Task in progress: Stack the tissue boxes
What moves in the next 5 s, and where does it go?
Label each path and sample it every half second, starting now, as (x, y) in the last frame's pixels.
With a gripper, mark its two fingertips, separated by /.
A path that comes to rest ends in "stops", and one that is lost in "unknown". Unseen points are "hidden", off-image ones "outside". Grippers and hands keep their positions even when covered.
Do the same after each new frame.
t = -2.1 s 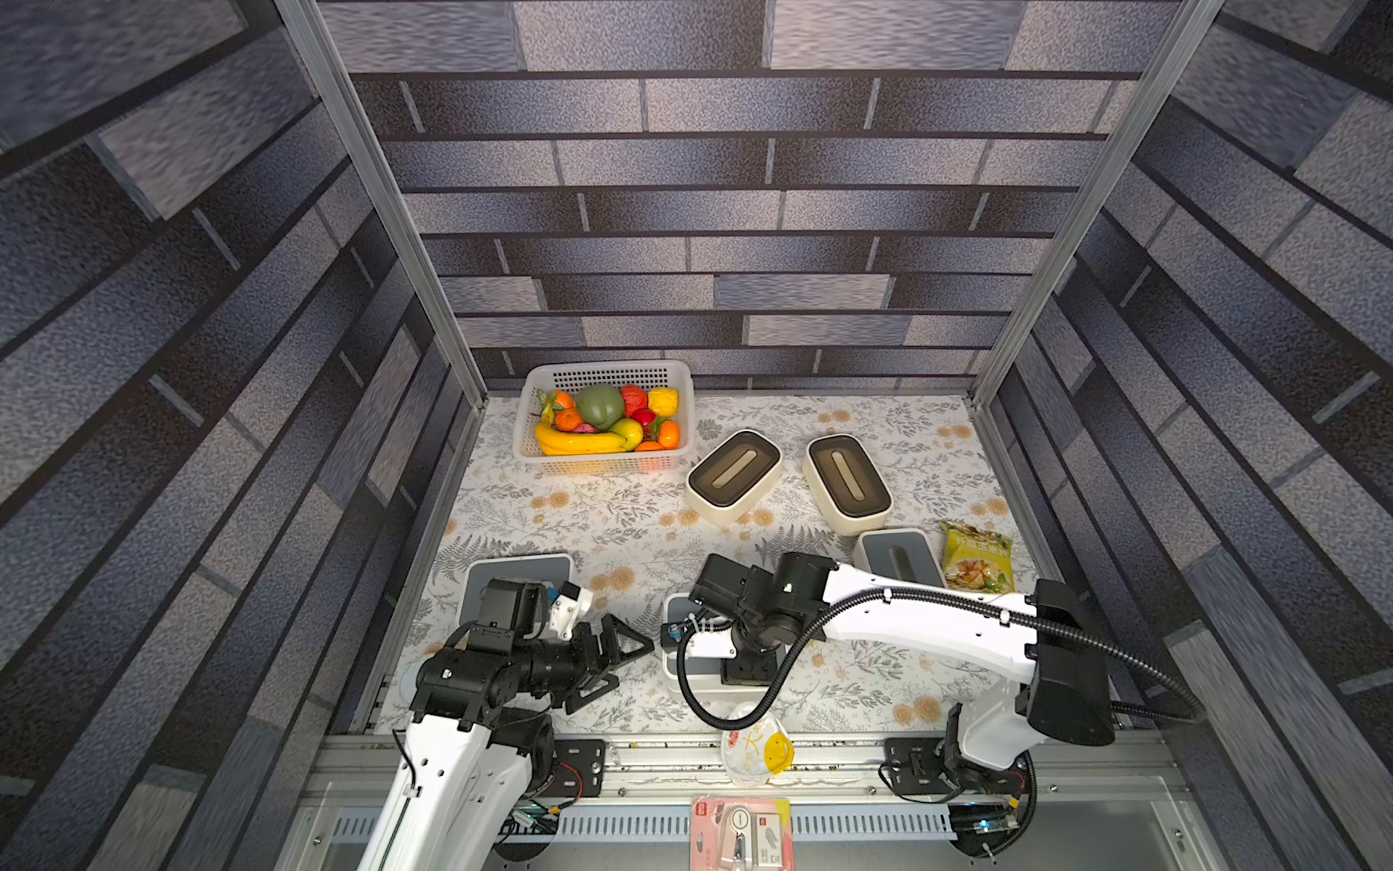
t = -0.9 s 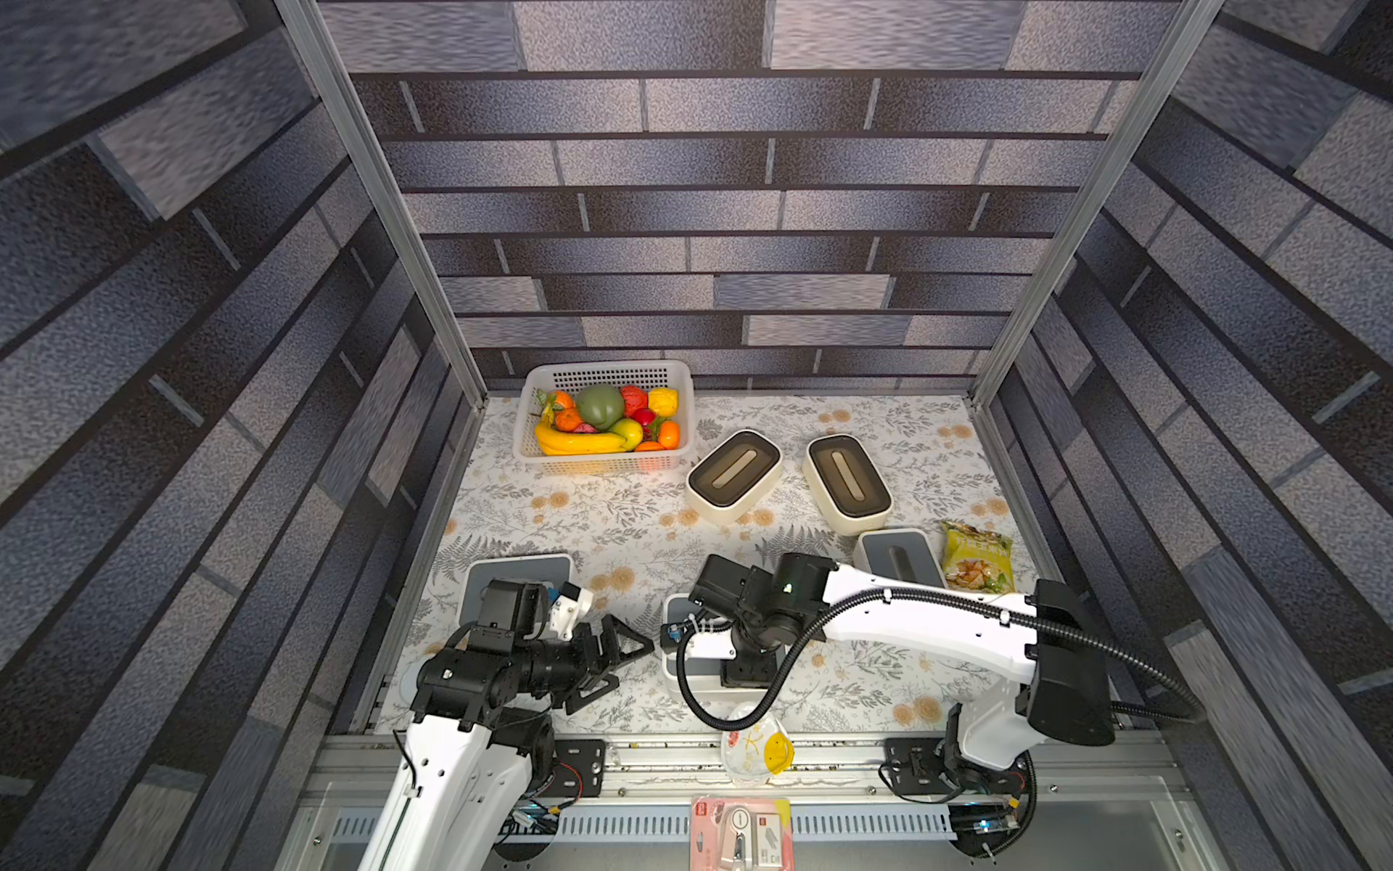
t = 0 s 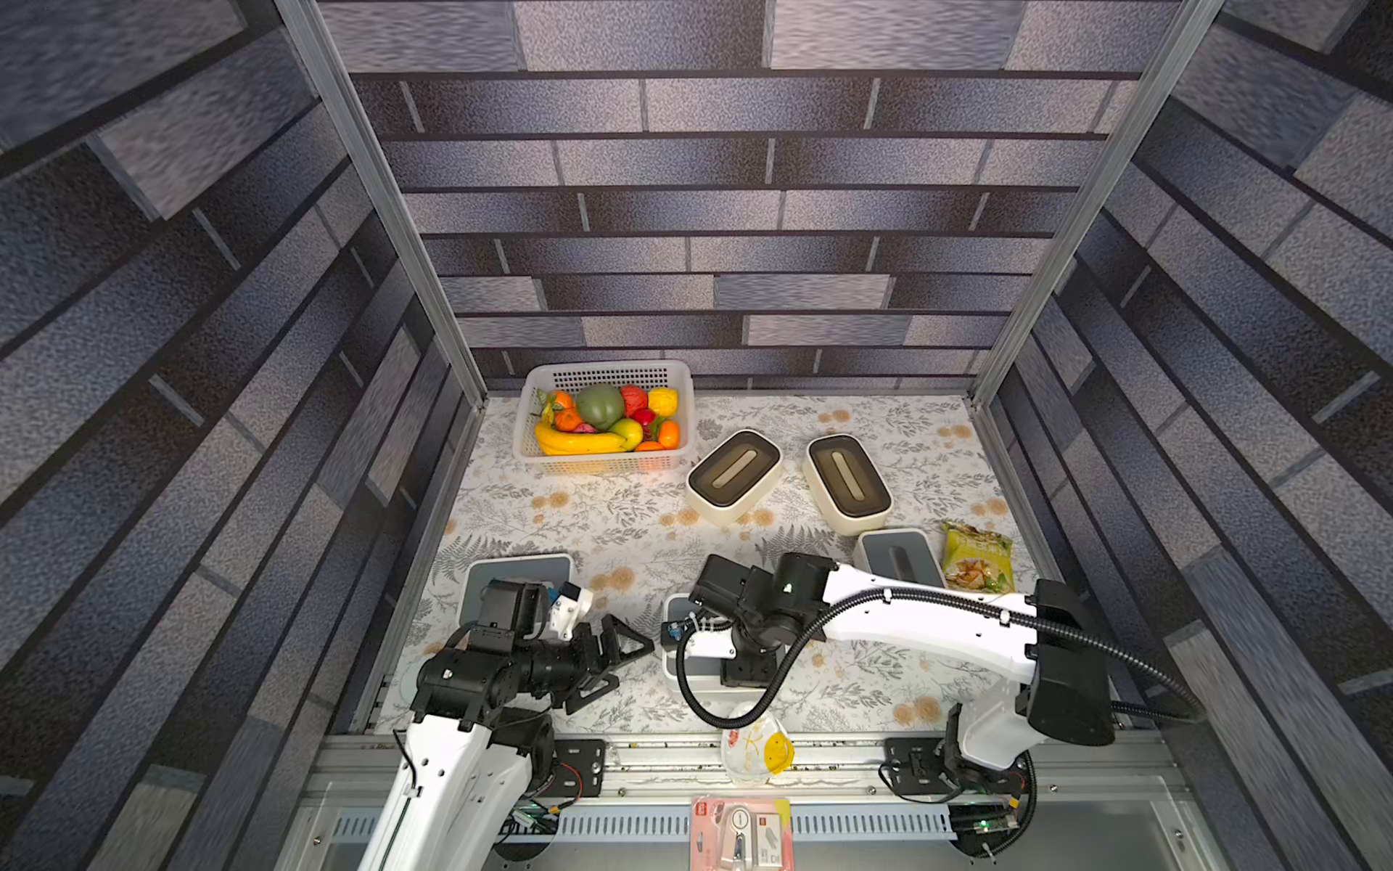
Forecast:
robot's left gripper: (619, 682)/(653, 648) (619, 682)/(653, 648) (619, 678)/(654, 644) (618, 657)/(655, 626) (612, 640)/(651, 609) (566, 608)/(602, 558) (516, 666)/(521, 602) (497, 648)/(508, 599) (509, 643)/(523, 597) stops
robot's right gripper: (729, 686)/(728, 650) (731, 688)/(729, 647) (730, 685)/(728, 641) (729, 671)/(731, 620) (720, 620)/(748, 558) (690, 592)/(724, 541) (664, 594)/(693, 542) (649, 594)/(676, 540) (649, 600)/(674, 545) (659, 600)/(683, 544) (661, 602)/(685, 545)

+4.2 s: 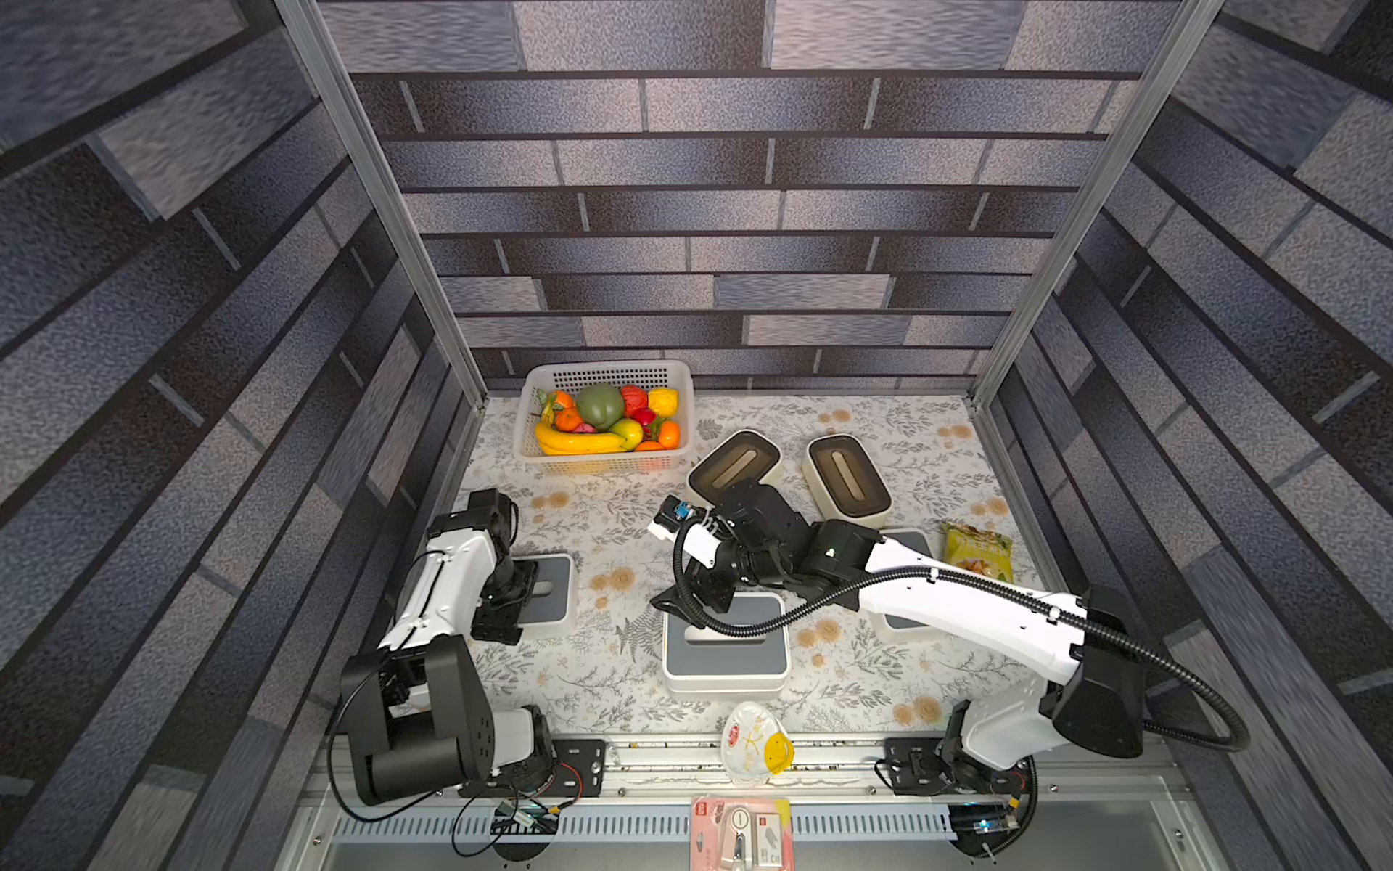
white tissue box with grey lid: (518, 592) (522, 584) (527, 575) (531, 566) (551, 536) (590, 516) (628, 533) (667, 550) (697, 561) (712, 571) (720, 587)
robot's left gripper: (512, 644)/(525, 598) (517, 641)/(528, 599) (519, 635)/(527, 601) (507, 600)/(522, 572) (512, 559)/(539, 541) (549, 524)/(580, 520) (587, 521)/(616, 528) (638, 523)/(661, 541) (668, 528)/(684, 555) (690, 531)/(700, 559) (707, 545)/(710, 575)
robot's right gripper: (653, 603)/(678, 547) (660, 601)/(684, 544) (662, 602)/(687, 545) (710, 591)/(741, 543) (739, 590)/(775, 556) (751, 596)/(788, 567) (767, 604)/(804, 579) (786, 621)/(823, 599) (796, 640)/(831, 618) (804, 649)/(838, 622) (806, 650)/(837, 612)

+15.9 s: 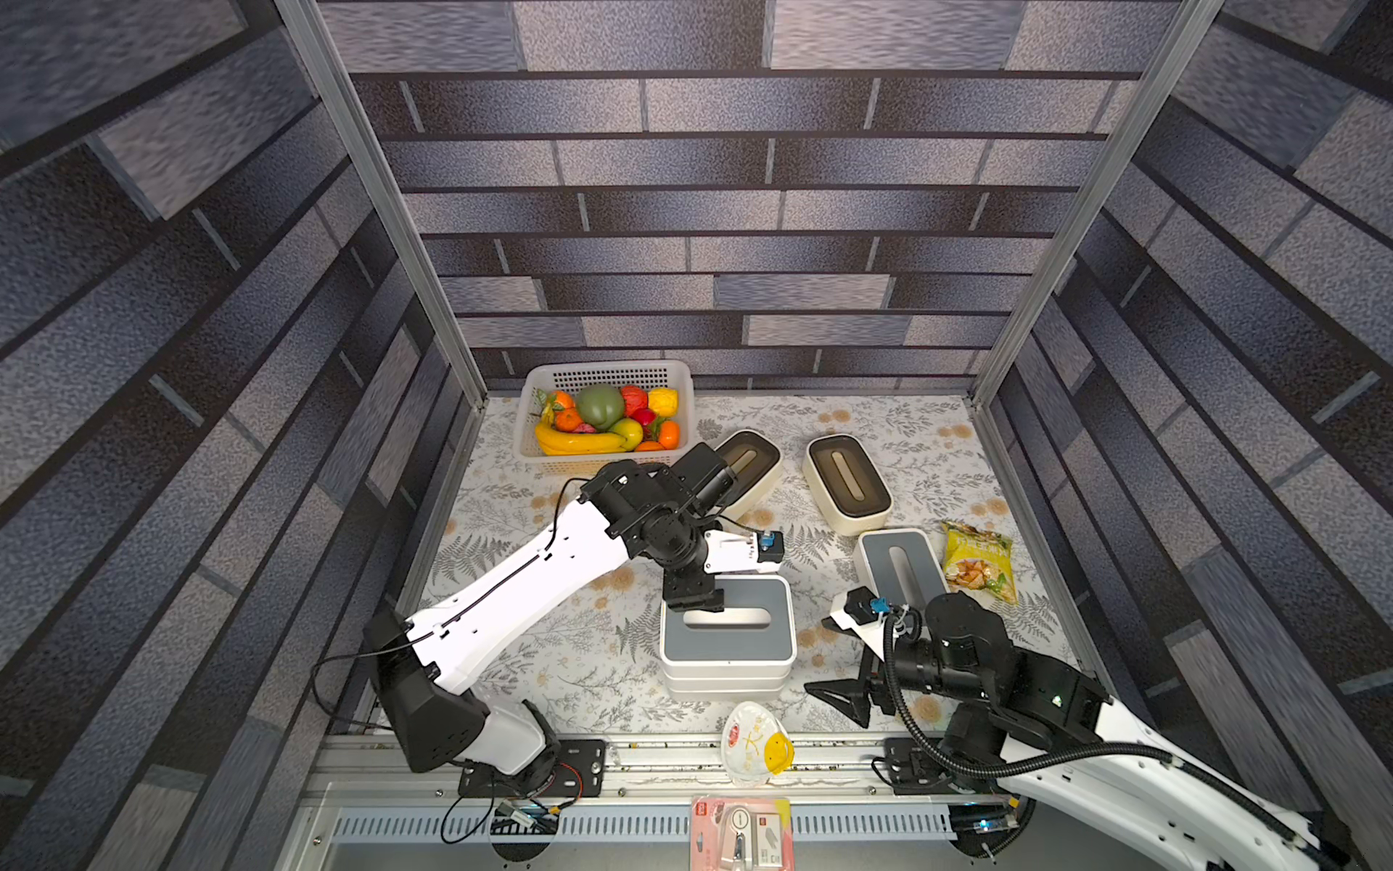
robot's left gripper: (719, 566)/(719, 610) (676, 536)/(693, 603) (626, 512)/(670, 544) (702, 460)/(746, 465) (712, 498)/(753, 500) (710, 493)/(751, 491) (715, 496)/(756, 496) (715, 496)/(756, 496) (706, 488)/(748, 489) (657, 480)/(695, 474) (643, 532)/(676, 522)
robot's right gripper: (805, 689)/(820, 629) (815, 632)/(848, 581) (824, 542)/(881, 521) (878, 537)/(940, 541) (877, 576)/(914, 574) (871, 588)/(905, 588) (872, 591)/(903, 591) (874, 591)/(901, 591) (869, 583)/(895, 584) (870, 581)/(896, 582) (877, 571)/(904, 571)

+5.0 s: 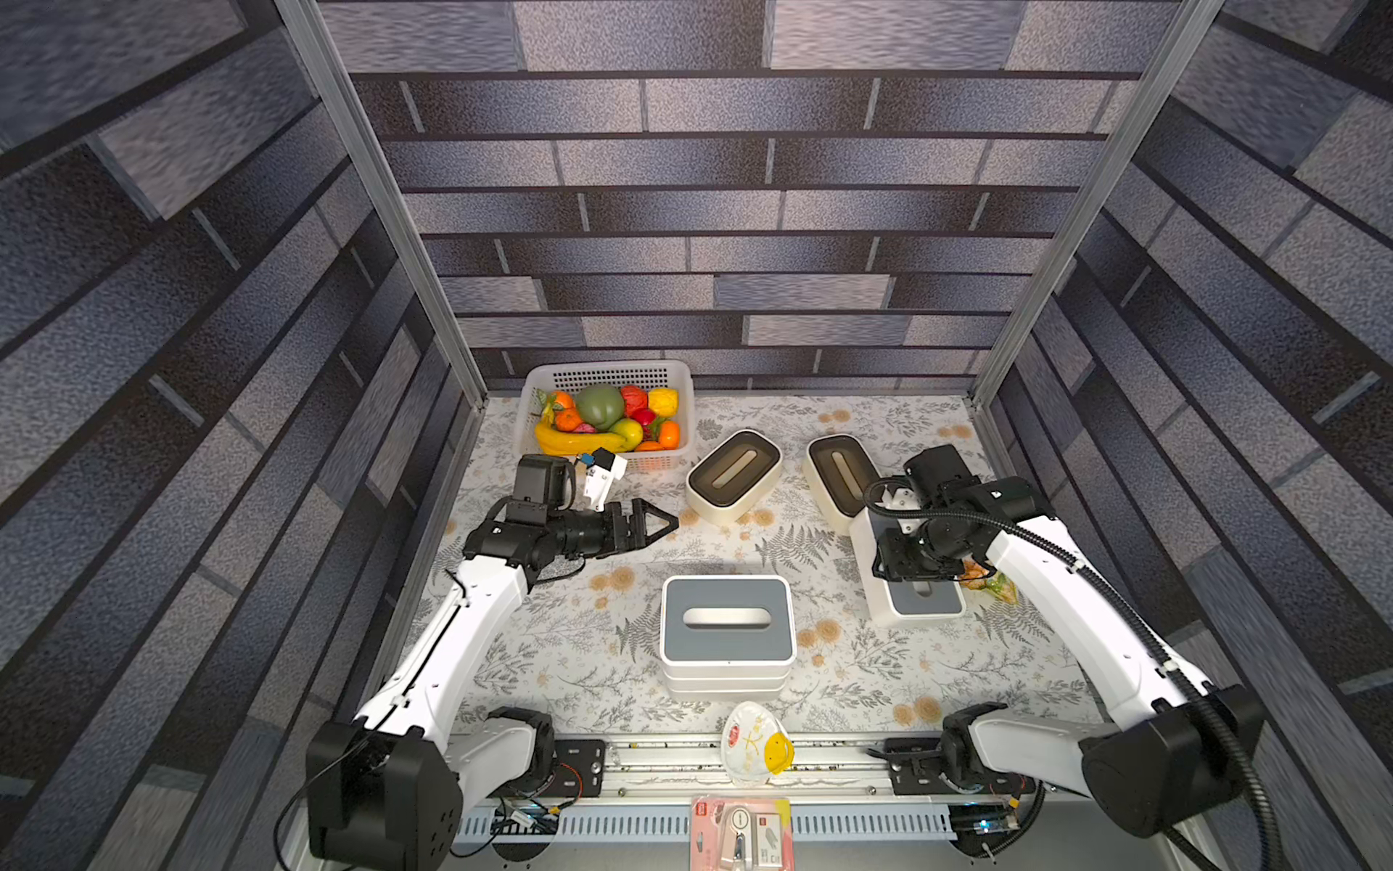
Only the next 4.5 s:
white tissue box with grey lid: (908, 566) (897, 548) (886, 529) (853, 506) (819, 492) (784, 497) (755, 515) (743, 547) (733, 569) (729, 586)
robot's left gripper: (643, 532)/(676, 522) (652, 537)/(684, 533) (649, 537)/(682, 534) (651, 535)/(683, 533) (640, 556)/(668, 544) (626, 579)/(650, 557) (625, 600)/(647, 573) (625, 617)/(645, 590) (626, 633)/(645, 607) (626, 643)/(646, 616)
robot's right gripper: (877, 571)/(904, 571) (883, 554)/(910, 550) (864, 543)/(888, 533) (851, 526)/(869, 509) (822, 528)/(832, 503) (802, 527)/(807, 498) (770, 552)/(770, 520) (766, 590)/(763, 557) (759, 606)/(755, 571) (753, 630)/(749, 593)

